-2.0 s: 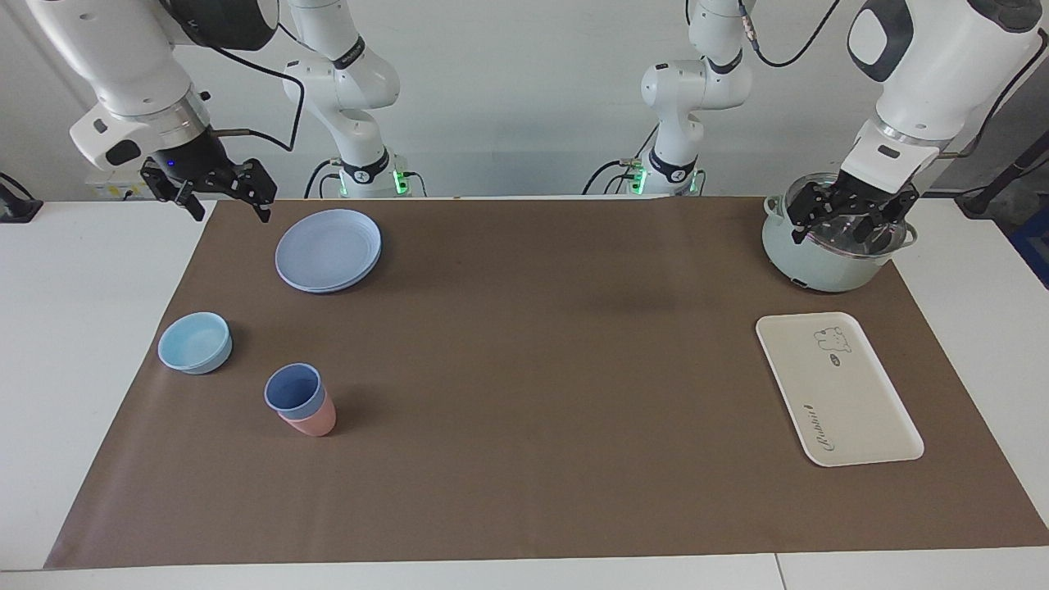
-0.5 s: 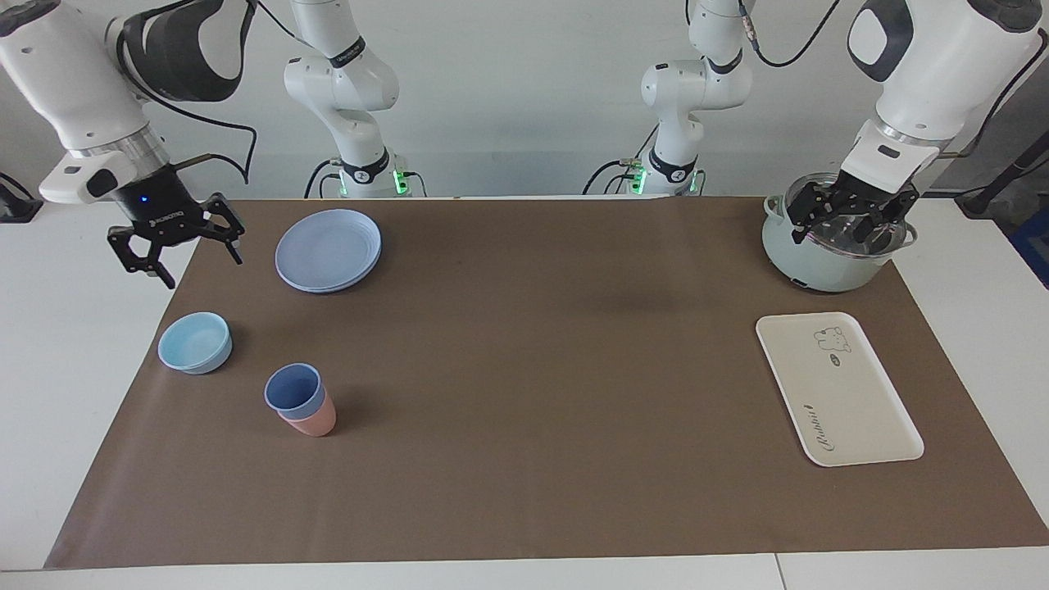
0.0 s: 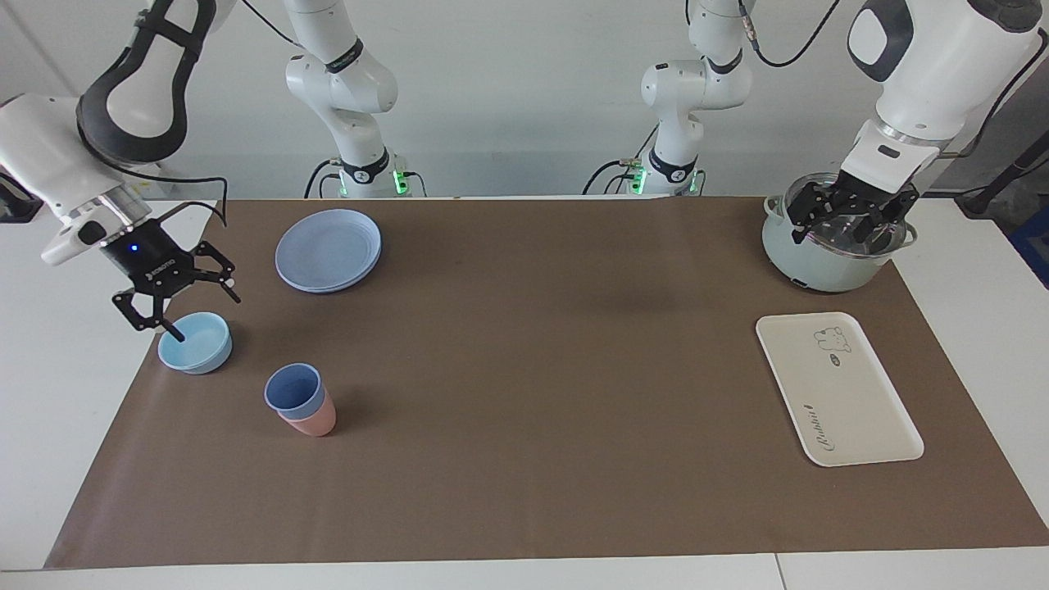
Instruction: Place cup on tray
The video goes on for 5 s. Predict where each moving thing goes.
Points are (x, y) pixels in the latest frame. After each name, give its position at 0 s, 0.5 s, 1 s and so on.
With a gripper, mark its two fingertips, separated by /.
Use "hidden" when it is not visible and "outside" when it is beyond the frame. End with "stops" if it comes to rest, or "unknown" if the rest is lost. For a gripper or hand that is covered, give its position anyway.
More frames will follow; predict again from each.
blue cup: (300, 397) (300, 397) (300, 397) (300, 397) (300, 397) (300, 397) (300, 397) (300, 397) (294, 401) (304, 376) (307, 365)
pink cup: (307, 406) (307, 406) (307, 406) (307, 406) (307, 406) (307, 406) (307, 406) (307, 406) (300, 411) (305, 390) (307, 379)
robot's left gripper: (800, 238)/(858, 237) (800, 238)/(857, 237) (800, 238)/(857, 237) (800, 238)/(858, 237) (800, 238)/(858, 237) (800, 238)/(857, 237) (801, 237)/(859, 235) (800, 235)/(858, 233) (806, 235)/(863, 233) (805, 235)/(861, 233) (737, 242)/(779, 247)
robot's right gripper: (184, 336)/(236, 301) (215, 382)/(260, 344) (242, 405)/(283, 368) (266, 414)/(306, 378) (281, 421)/(322, 384) (281, 424)/(323, 388) (292, 425)/(334, 390) (293, 426)/(333, 392) (289, 429)/(327, 399) (289, 408)/(333, 379) (296, 392)/(338, 362)

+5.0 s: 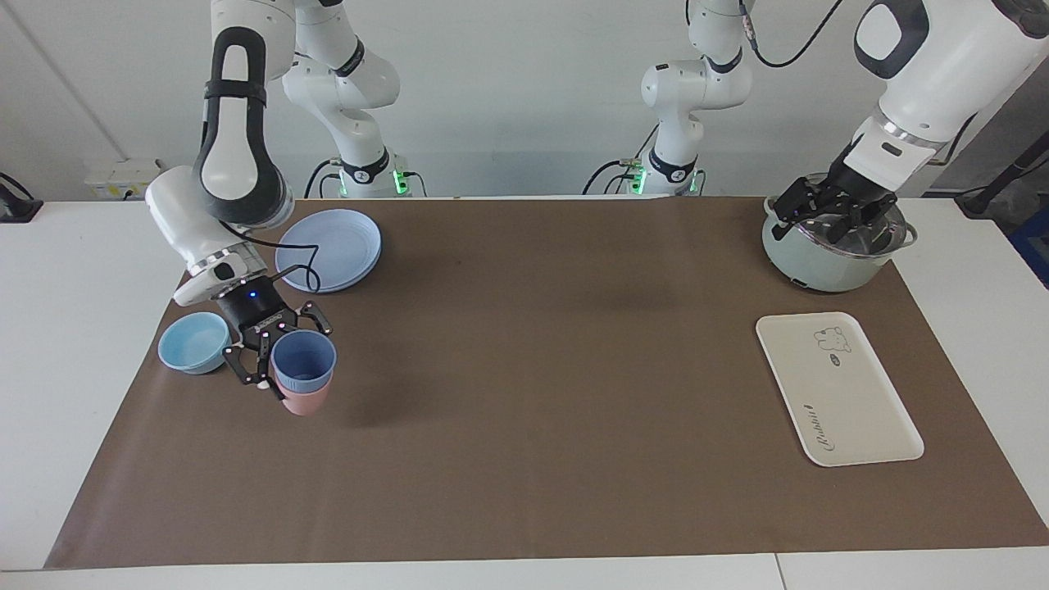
blue cup: (303, 367) (360, 333) (395, 320) (443, 296) (447, 290) (449, 289) (540, 323) (711, 371) (840, 375) (877, 377) (861, 377)
pink cup: (303, 382) (354, 341) (385, 325) (425, 299) (426, 294) (426, 293) (426, 295) (391, 314) (325, 347) (294, 385) (296, 414)
robot's left gripper: (743, 241)/(786, 246) (661, 267)/(690, 271) (557, 305)/(575, 302) (500, 308)/(514, 306) (466, 292)/(475, 291) (473, 291)/(475, 291) (576, 325)/(579, 324) (744, 371)/(746, 370) (896, 378)/(899, 377) (888, 370)/(890, 369) (876, 371)/(878, 370)
robot's right gripper: (294, 393)/(337, 363) (336, 365)/(375, 334) (398, 335)/(432, 306) (421, 311)/(453, 283) (417, 313)/(448, 285) (417, 313)/(448, 285) (417, 316)/(448, 287) (386, 334)/(425, 307) (313, 368)/(359, 336) (276, 424)/(322, 394) (283, 440)/(326, 412)

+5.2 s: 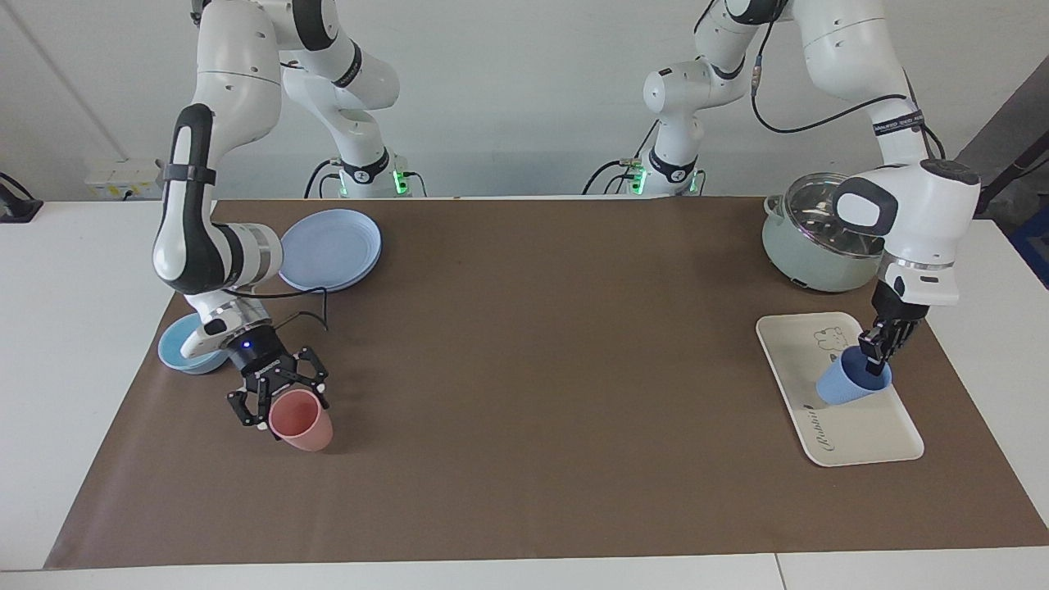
robot's left gripper: (875, 371)/(879, 369) (864, 372)/(889, 360) (869, 341)/(907, 329) (856, 283)/(905, 276) (820, 262)/(878, 258) (813, 239)/(870, 235) (802, 242)/(857, 239) stops
robot's right gripper: (285, 438)/(327, 410) (296, 429)/(336, 401) (296, 428)/(336, 400) (290, 427)/(337, 395) (268, 417)/(322, 388) (285, 392)/(342, 370) (266, 391)/(326, 369) (233, 392)/(292, 360) (230, 349)/(290, 318) (254, 287)/(313, 275) (232, 243)/(288, 247)

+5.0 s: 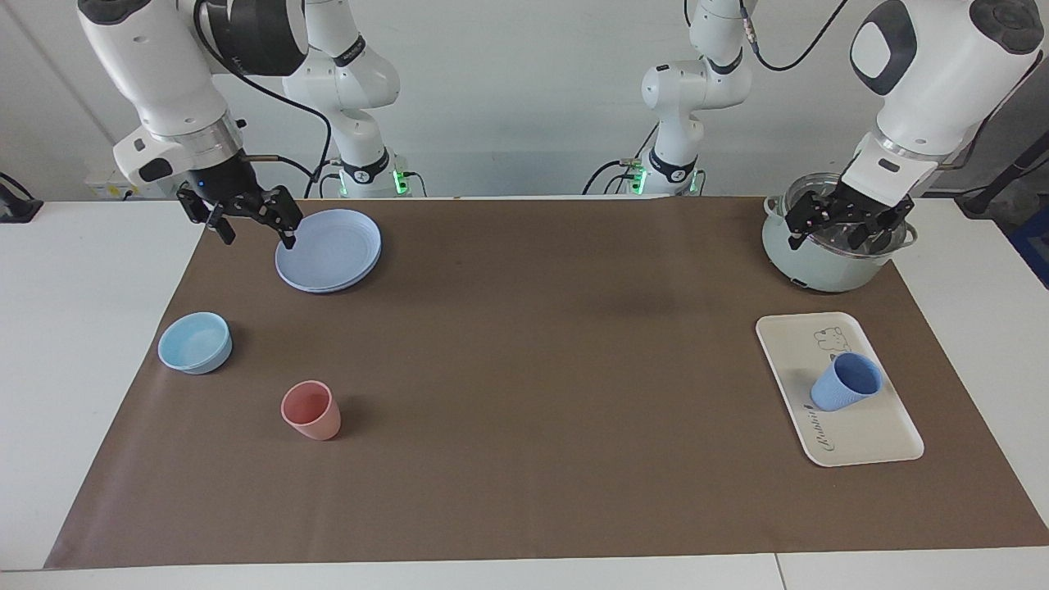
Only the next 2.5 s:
robot's right gripper: (232, 241)/(289, 246) (240, 233)/(297, 239) (225, 216)/(282, 223) (229, 244)/(286, 251) (228, 237)/(285, 244) (221, 228)/(280, 232)

